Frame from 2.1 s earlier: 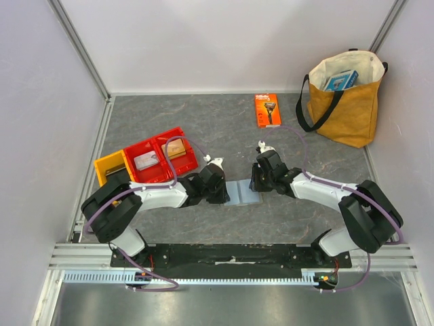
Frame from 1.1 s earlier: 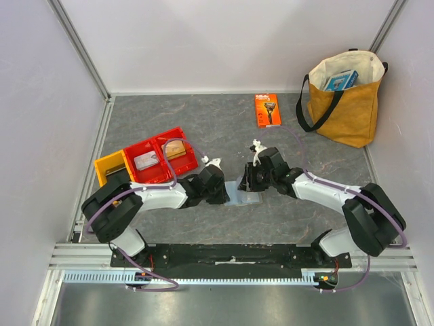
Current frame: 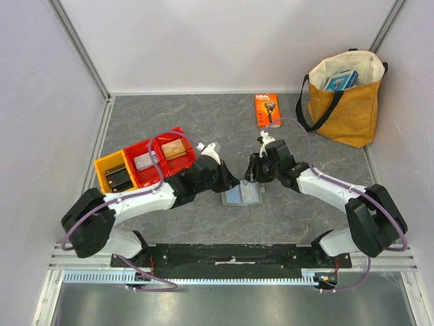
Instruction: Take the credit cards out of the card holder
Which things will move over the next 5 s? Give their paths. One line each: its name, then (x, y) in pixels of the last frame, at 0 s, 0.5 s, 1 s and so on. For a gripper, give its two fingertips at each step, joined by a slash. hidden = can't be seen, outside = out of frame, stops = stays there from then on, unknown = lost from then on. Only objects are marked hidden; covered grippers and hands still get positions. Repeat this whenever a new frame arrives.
white credit card: (250, 193) (249, 192) (248, 192) (247, 192) (246, 192) (245, 193) (243, 193) (242, 194) stops
robot's left gripper: (238, 182)/(239, 182) (239, 188)/(240, 188) (237, 193)/(238, 193) (237, 194)/(239, 193) (238, 193)/(240, 192) (239, 194)/(239, 194) (236, 195)/(236, 195) (234, 196)/(234, 196) (234, 196)/(234, 196) (233, 196)/(233, 196) (230, 196)/(230, 196)
robot's right gripper: (244, 178)/(252, 177) (253, 187)/(257, 187) (253, 188)/(255, 188) (252, 188)/(253, 188) (252, 189)/(252, 189) (252, 189)/(252, 189) (252, 189)/(252, 189) (250, 187)/(251, 187) stops

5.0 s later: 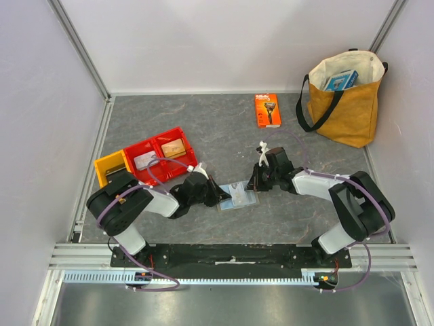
white credit card: (238, 194) (241, 194) (243, 194) (243, 194) (243, 194) (242, 194) (241, 194) (238, 194) (230, 196) stops
robot's left gripper: (230, 196)/(230, 196) (228, 197)/(228, 197) (231, 192)/(233, 190) (236, 187)/(240, 186) (233, 193)/(237, 190) (235, 193)/(236, 192) (235, 193)/(235, 193) (231, 196)/(231, 196) (224, 197)/(224, 197) (219, 198)/(219, 198) (221, 194)/(221, 194)
robot's right gripper: (247, 188)/(247, 188) (251, 189)/(251, 189) (250, 188)/(250, 188) (249, 188)/(249, 188) (248, 188)/(248, 188) (248, 188)/(248, 188) (248, 188)/(248, 188) (247, 188)/(247, 188) (248, 188)/(248, 188) (250, 187)/(252, 187) (237, 185)/(246, 181)

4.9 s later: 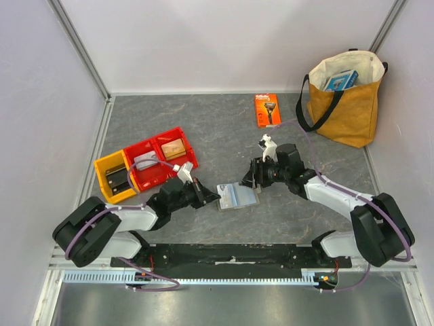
white credit card: (226, 196) (230, 194) (231, 194) (235, 184) (239, 175) (242, 169) (233, 166) (227, 174) (230, 183) (229, 177) (229, 171)
robot's left gripper: (220, 196)/(220, 196) (224, 193)/(224, 193) (225, 194)/(225, 194) (213, 180)/(220, 178) (226, 175)/(233, 173) (232, 173)/(238, 171) (233, 171)/(233, 171) (221, 175)/(221, 175) (226, 184)/(226, 184) (219, 177)/(222, 180) (223, 174)/(223, 174)
robot's right gripper: (240, 183)/(249, 180) (233, 190)/(240, 186) (232, 185)/(232, 185) (243, 170)/(243, 170) (251, 160)/(251, 160) (248, 162)/(248, 162) (246, 163)/(248, 166) (237, 170)/(249, 159) (234, 185)/(235, 180) (233, 178)/(233, 178) (233, 172)/(233, 172)

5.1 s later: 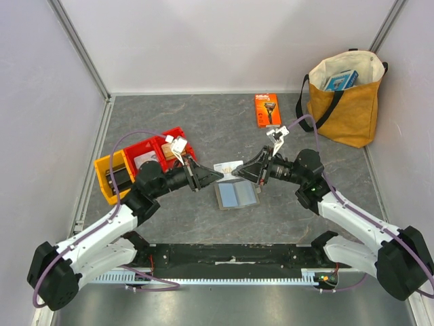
white credit card: (229, 170) (197, 166) (165, 161) (146, 159) stops
robot's left gripper: (222, 173)/(222, 173) (182, 161)/(182, 161) (140, 160)/(140, 160) (146, 155)/(146, 155) (144, 150)/(144, 150) (146, 153)/(147, 153) (137, 157)/(143, 152) (140, 145)/(151, 139) (208, 177)/(217, 177) (225, 194)/(230, 194) (223, 204)/(223, 204)
robot's right gripper: (233, 172)/(233, 171) (238, 176)/(250, 166) (243, 176)/(257, 164) (244, 177)/(257, 165) (243, 179)/(257, 167) (243, 180)/(257, 167) (244, 181)/(258, 168) (245, 181)/(259, 171) (241, 187)/(254, 183) (240, 188)/(250, 186) (243, 190)/(251, 189)

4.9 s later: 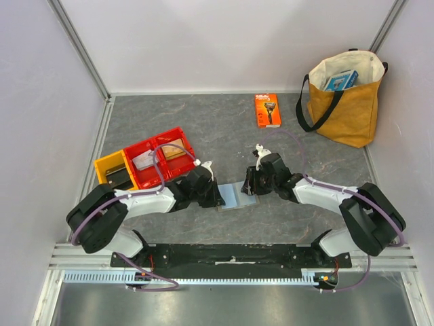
robot's left gripper: (224, 203)/(224, 203) (223, 205)/(223, 205) (224, 205)/(224, 205) (217, 202)/(217, 202) (228, 190)/(229, 189) (225, 201)/(225, 201) stops
robot's right gripper: (242, 190)/(251, 188) (243, 191)/(248, 190) (238, 193)/(242, 192) (217, 197)/(226, 194) (236, 186)/(249, 183) (242, 191)/(253, 188) (241, 192)/(252, 189) (242, 191)/(253, 188) (241, 191)/(251, 188) (240, 193)/(250, 190) (240, 194)/(246, 192)

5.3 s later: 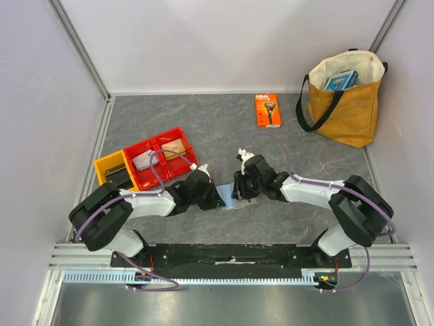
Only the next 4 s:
card holder with blue sleeves: (237, 196) (228, 196) stops
robot's left gripper: (224, 204)/(224, 204) (217, 203)/(217, 203) (221, 198)/(222, 198) (217, 199)/(217, 199) (217, 201)/(217, 201) (215, 201)/(215, 201) (210, 201)/(210, 201) (215, 201)/(215, 201) (215, 202)/(215, 202)
robot's right gripper: (233, 196)/(239, 194) (209, 195)/(215, 192) (217, 189)/(226, 185) (235, 194)/(246, 191) (232, 195)/(242, 192) (232, 195)/(242, 193) (232, 195)/(242, 193) (229, 195)/(238, 193) (218, 197)/(227, 195)

